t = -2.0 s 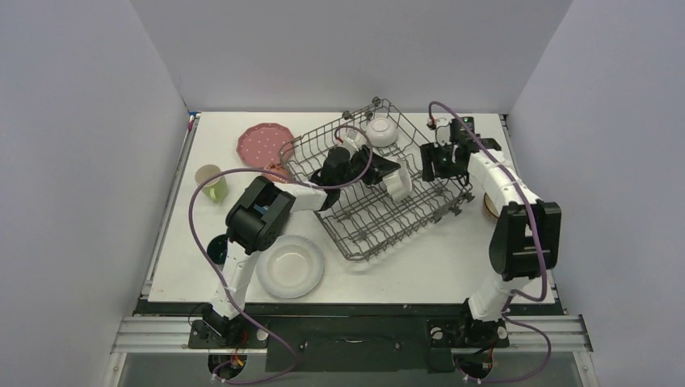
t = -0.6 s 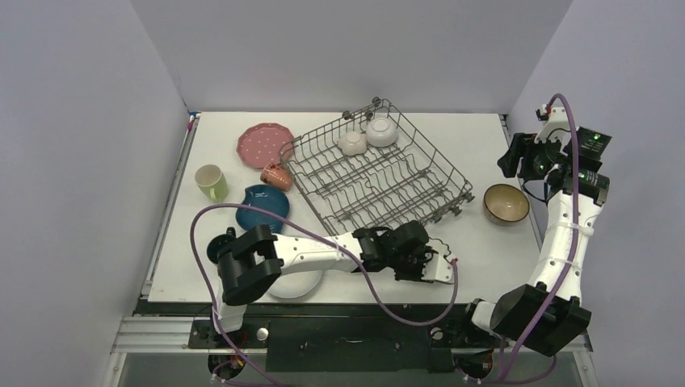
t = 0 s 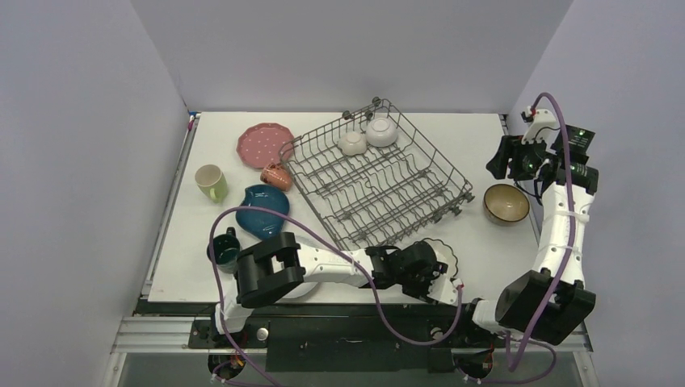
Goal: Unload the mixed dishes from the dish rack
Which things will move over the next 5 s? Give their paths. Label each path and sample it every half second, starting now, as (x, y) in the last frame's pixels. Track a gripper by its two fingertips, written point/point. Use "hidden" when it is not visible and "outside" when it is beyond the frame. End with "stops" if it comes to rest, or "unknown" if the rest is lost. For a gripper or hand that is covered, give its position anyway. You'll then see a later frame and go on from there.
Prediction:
plain white round bowl: (381, 130) (381, 130) hidden (381, 130) (381, 130) (381, 130) (387, 130) (391, 126) (392, 121) hidden hidden
robot's left gripper: (432, 272)/(428, 288) (417, 236)/(423, 270) (340, 155)/(360, 160) (298, 160)/(320, 152) (277, 161)/(301, 153) (277, 166)/(301, 159) (278, 167)/(302, 160) (281, 167)/(304, 160) (291, 163)/(310, 155) (331, 172)/(349, 165) (357, 170)/(378, 172)
robot's right gripper: (488, 166)/(507, 164) (447, 161)/(465, 150) (391, 151)/(402, 130) (381, 155)/(387, 131) (375, 154)/(381, 130) (377, 150)/(381, 126) (377, 145)/(380, 128) (382, 144)/(387, 128) (379, 134)/(388, 119) (377, 130)/(391, 121) (372, 145)/(384, 148)

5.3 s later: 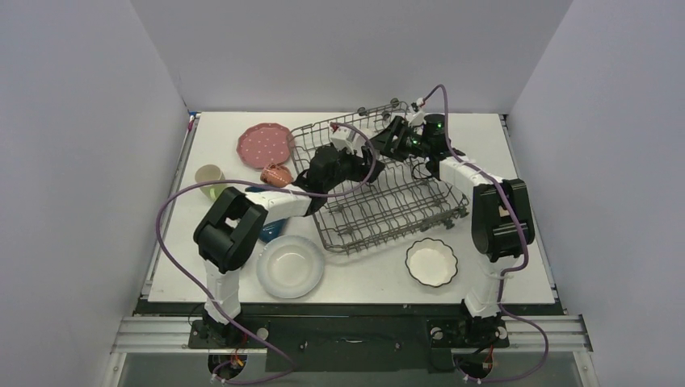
robot's left gripper: (364, 160)/(383, 164) (377, 161)/(378, 161) (358, 167)/(360, 169) (377, 269)/(378, 271) (377, 289)/(378, 293) (374, 270)/(383, 299) (325, 189)/(351, 209) (308, 188)/(335, 202) stops
robot's right gripper: (368, 143)/(377, 149) (367, 143)/(376, 149) (388, 148)/(404, 142) (427, 163)/(448, 153) (429, 165)/(450, 155) (407, 170)/(427, 159) (368, 142)/(387, 146) (363, 132)/(379, 148) (361, 132)/(374, 150) (361, 134)/(372, 149) (362, 138)/(369, 149)

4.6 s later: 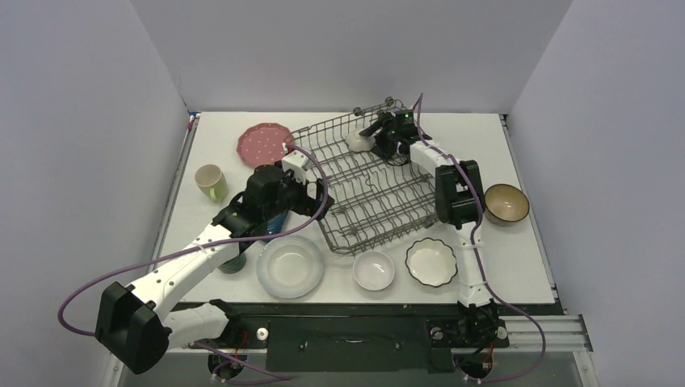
small cream bowl with patterned inside: (360, 140) (356, 138) (356, 135) (359, 133) (358, 134) (351, 144) (339, 148) (310, 148) hidden (199, 231) (200, 233)
robot's left gripper: (306, 186)/(334, 199) (306, 186)/(333, 199) (305, 187)/(333, 199) (313, 168)/(333, 163) (330, 160)/(335, 145) (337, 146)/(333, 132) (337, 141)/(336, 139) (308, 143)/(308, 142) (240, 190)/(244, 189) (212, 218)/(216, 217) (205, 226)/(208, 224)
robot's right gripper: (361, 135)/(371, 149) (362, 138)/(369, 149) (363, 130)/(369, 140) (366, 135)/(372, 145) (369, 133)/(374, 142) (361, 143)/(366, 153) (355, 146)/(360, 155) (364, 164)/(379, 162) (387, 181)/(402, 166) (392, 180)/(407, 165) (392, 180)/(407, 165)

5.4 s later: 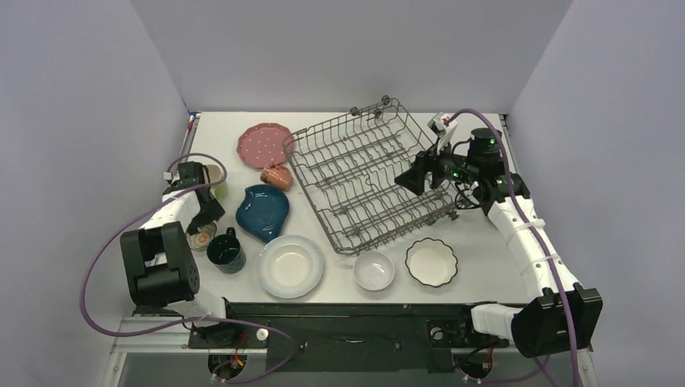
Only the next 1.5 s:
robot's left gripper: (198, 231)/(214, 220) (189, 196)/(218, 178) (199, 166)/(230, 155) (207, 167)/(237, 158)
robot's right gripper: (396, 179)/(411, 164) (432, 172)/(465, 156) (470, 163)/(512, 156) (482, 160)/(527, 161)

